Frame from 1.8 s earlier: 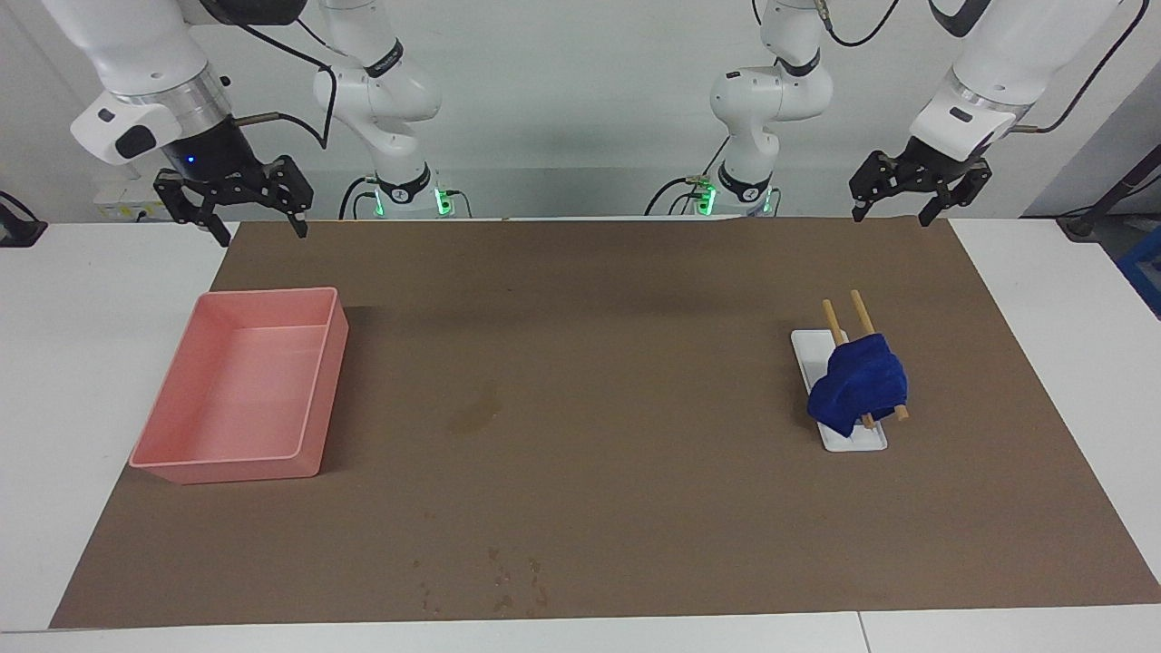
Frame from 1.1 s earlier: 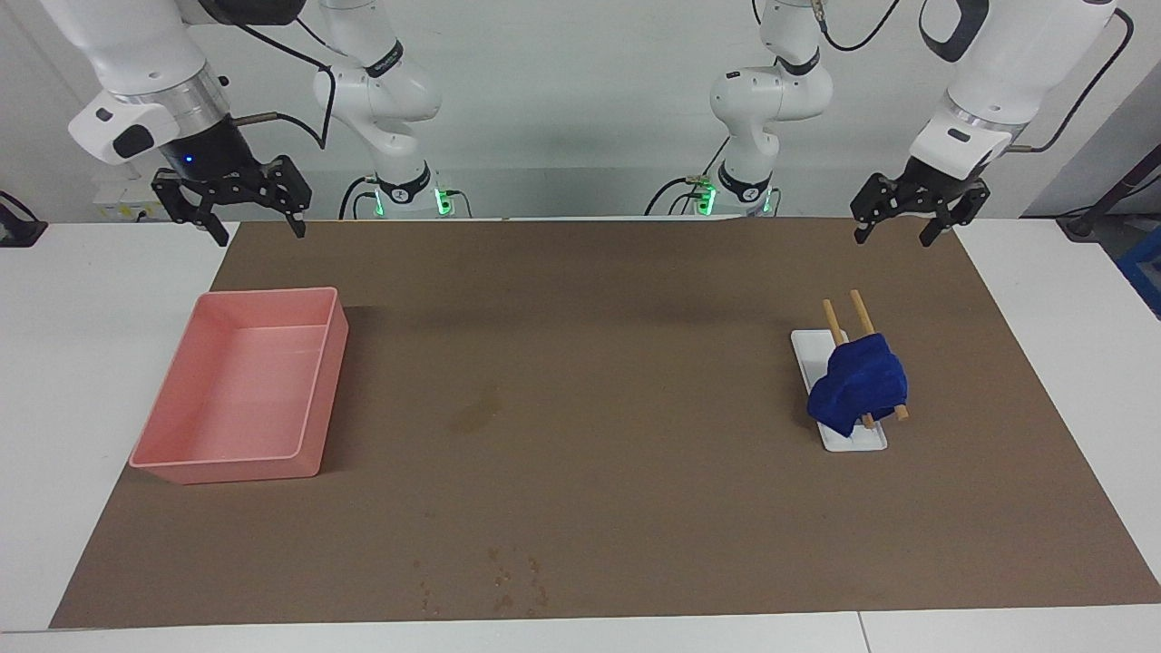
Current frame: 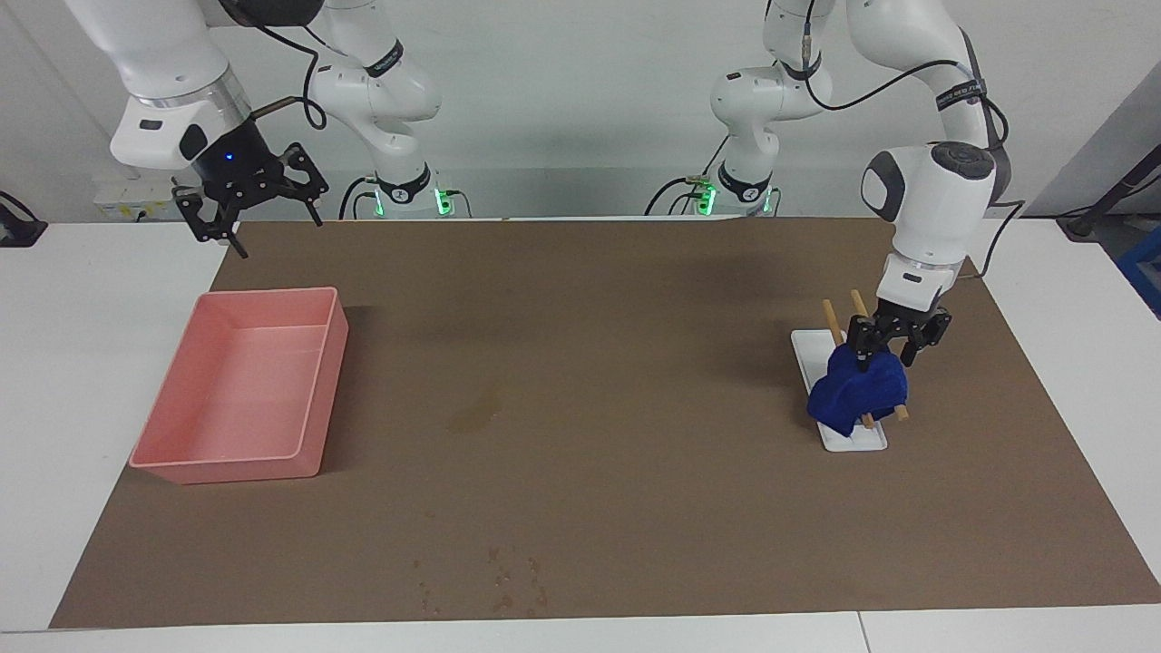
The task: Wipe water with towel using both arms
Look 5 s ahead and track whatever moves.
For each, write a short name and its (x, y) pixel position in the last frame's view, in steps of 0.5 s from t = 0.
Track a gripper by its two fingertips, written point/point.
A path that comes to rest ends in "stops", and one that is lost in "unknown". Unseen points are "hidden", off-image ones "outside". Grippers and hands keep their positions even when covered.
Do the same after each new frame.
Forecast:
blue towel: (858, 386) (856, 386) (858, 385) (834, 356) (775, 316) (657, 269) (611, 249) (593, 243) (592, 242) (564, 253) (492, 287)
robot's left gripper: (865, 369)/(909, 363) (878, 371)/(898, 368) (889, 369)/(897, 368) (884, 345)/(891, 343) (772, 291)/(777, 287) (671, 253)/(672, 247) (634, 229)/(635, 223) (603, 211)/(605, 205) (604, 212)/(605, 206) (605, 220)/(609, 202) (676, 267)/(701, 241)
robot's right gripper: (246, 252)/(315, 223) (311, 256)/(360, 213) (419, 263)/(450, 221) (461, 260)/(491, 223) (512, 259)/(549, 221) (558, 245)/(589, 207) (565, 251)/(598, 213) (570, 249)/(602, 213) (589, 239)/(599, 227) (561, 251)/(569, 243) (491, 284)/(500, 276)

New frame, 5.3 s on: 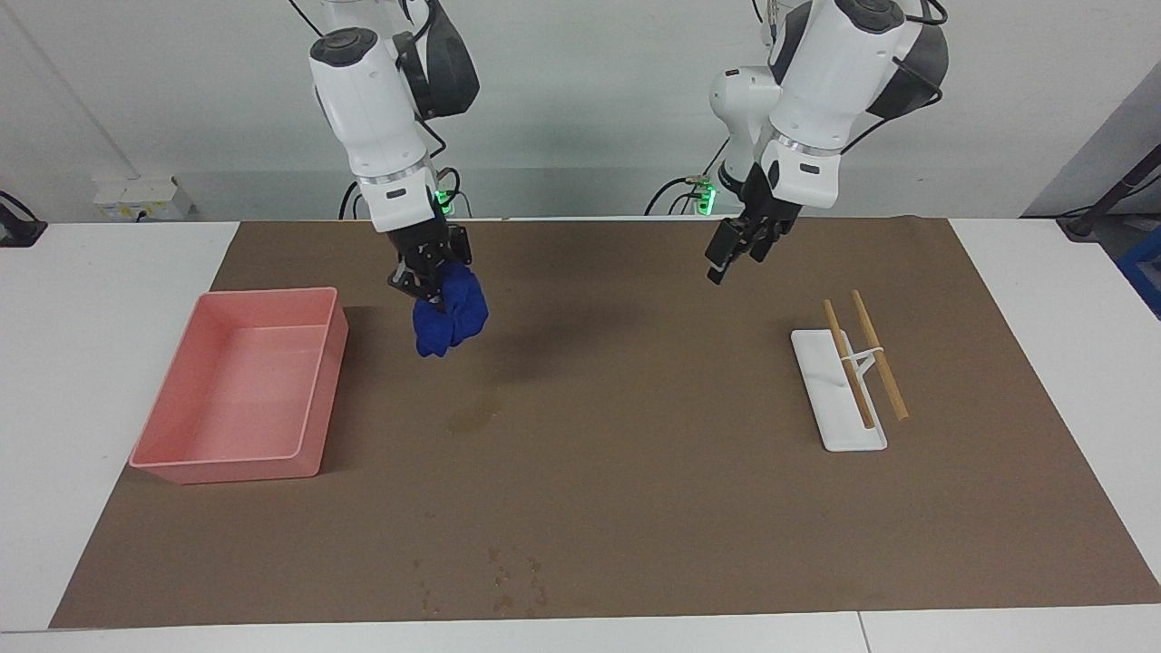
blue towel: (448, 310) (457, 359) (469, 395) (480, 413) (492, 430) (491, 430) (484, 426) (490, 411) (504, 386) (504, 383) (461, 408)
robot's left gripper: (719, 279)/(757, 260) (818, 263)/(874, 257) (863, 238)/(924, 240) (857, 230)/(919, 232) stops
robot's right gripper: (445, 312)/(453, 303) (449, 364)/(458, 355) (465, 402)/(474, 394) (497, 424)/(506, 416) (491, 443)/(500, 436) (489, 445)/(498, 438) (483, 443)/(491, 438) (483, 423)/(490, 419) (500, 391)/(507, 388) (507, 387)/(513, 384) (446, 426)/(450, 423)

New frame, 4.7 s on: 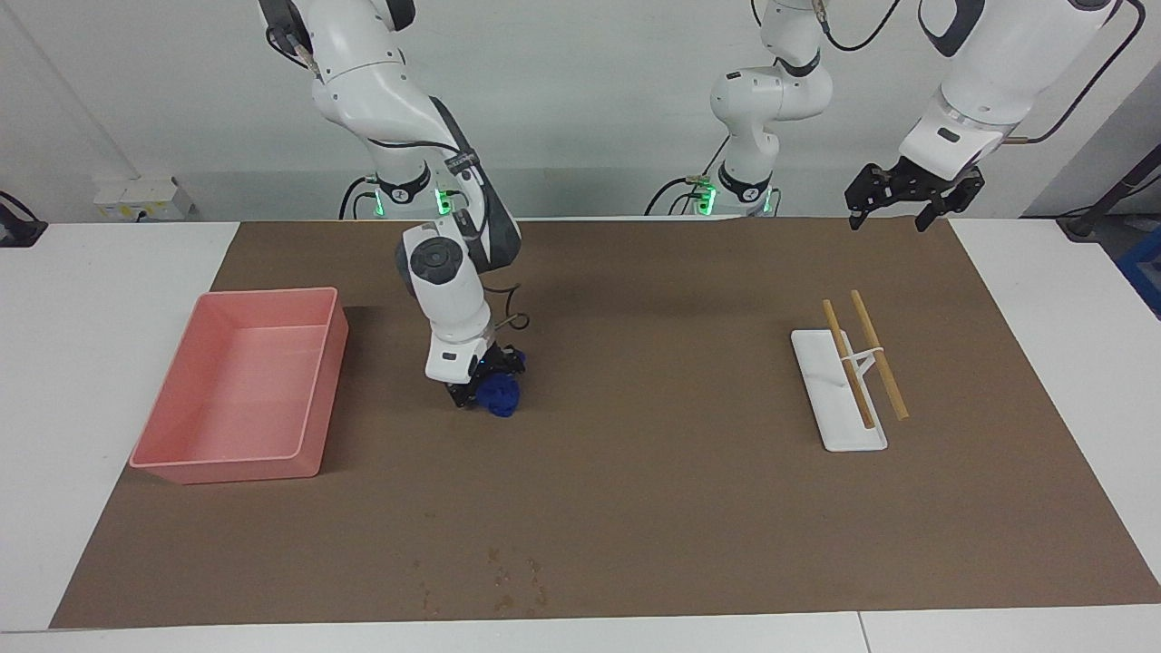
blue towel: (495, 388) (444, 418) (438, 424) (487, 400) (531, 376) (510, 383) (458, 398) (433, 367) (396, 318) (302, 324) (237, 352)
robot's left gripper: (858, 224)/(920, 225) (858, 224)/(920, 225) (858, 224)/(920, 225) (858, 224)/(920, 225) (858, 224)/(920, 225) (867, 235)/(930, 235) (871, 245)/(934, 245) stops
robot's right gripper: (491, 398)/(495, 395) (440, 436)/(444, 432) (436, 440)/(441, 437) (483, 415)/(488, 413) (532, 382)/(537, 381) (503, 395)/(506, 393) (451, 409)/(454, 407) (428, 378)/(432, 376) (394, 323)/(399, 321) (279, 332)/(284, 330) (215, 366)/(220, 364)

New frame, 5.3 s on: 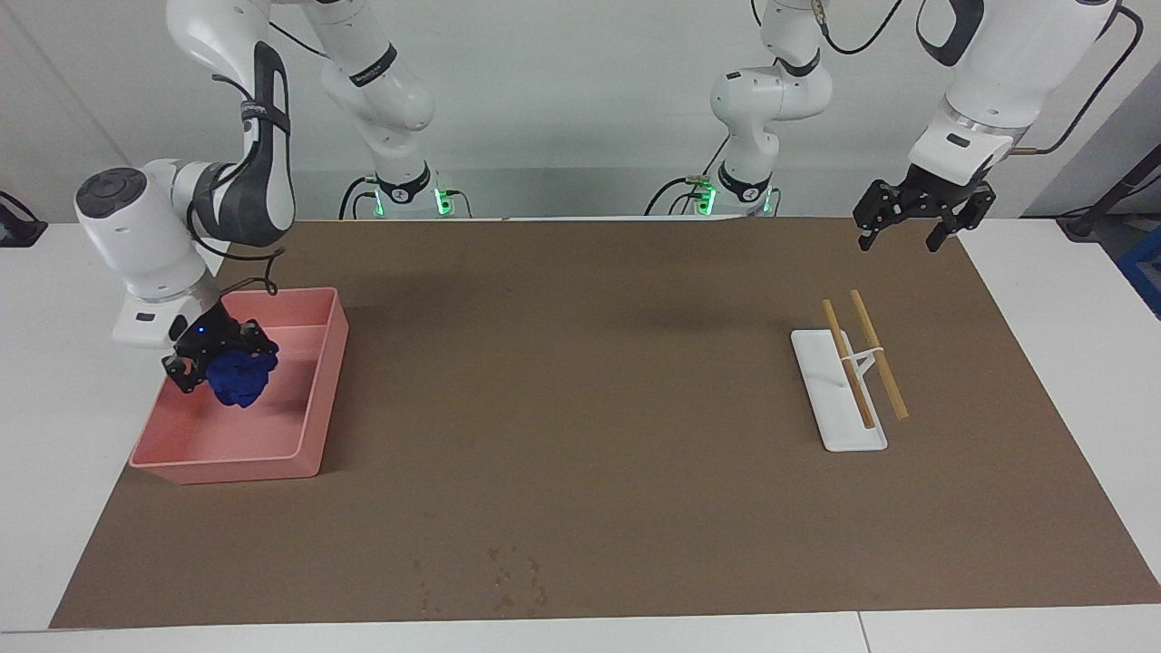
blue towel: (239, 372) (254, 386) (266, 411) (270, 419) stops
robot's right gripper: (232, 383)/(237, 381) (247, 396)/(251, 394) (231, 402)/(265, 386) (219, 401)/(274, 373) (232, 358)/(292, 330) (290, 305)/(353, 282) (319, 259)/(386, 244) (324, 231)/(391, 216) (329, 214)/(396, 201) (306, 218)/(373, 206) (293, 239)/(362, 229)

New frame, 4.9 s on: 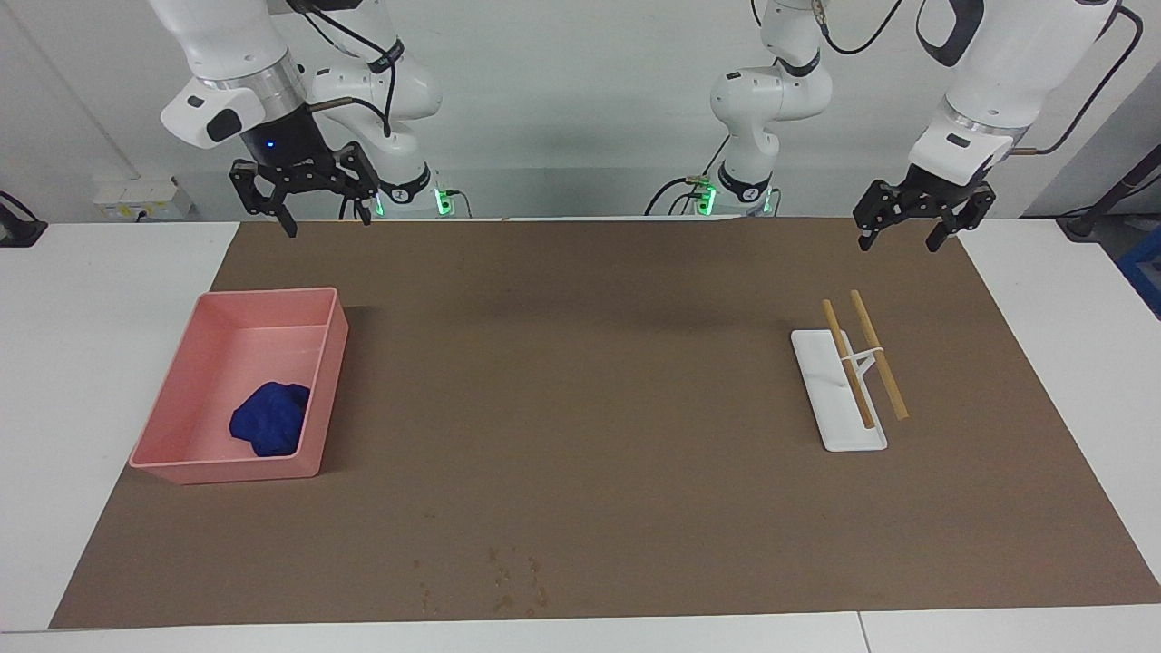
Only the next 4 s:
robot's right gripper: (296, 232)/(365, 221) (298, 250)/(367, 241) (286, 246)/(355, 237) (268, 234)/(338, 226) (267, 245)/(336, 238) (258, 256)/(327, 251) stops

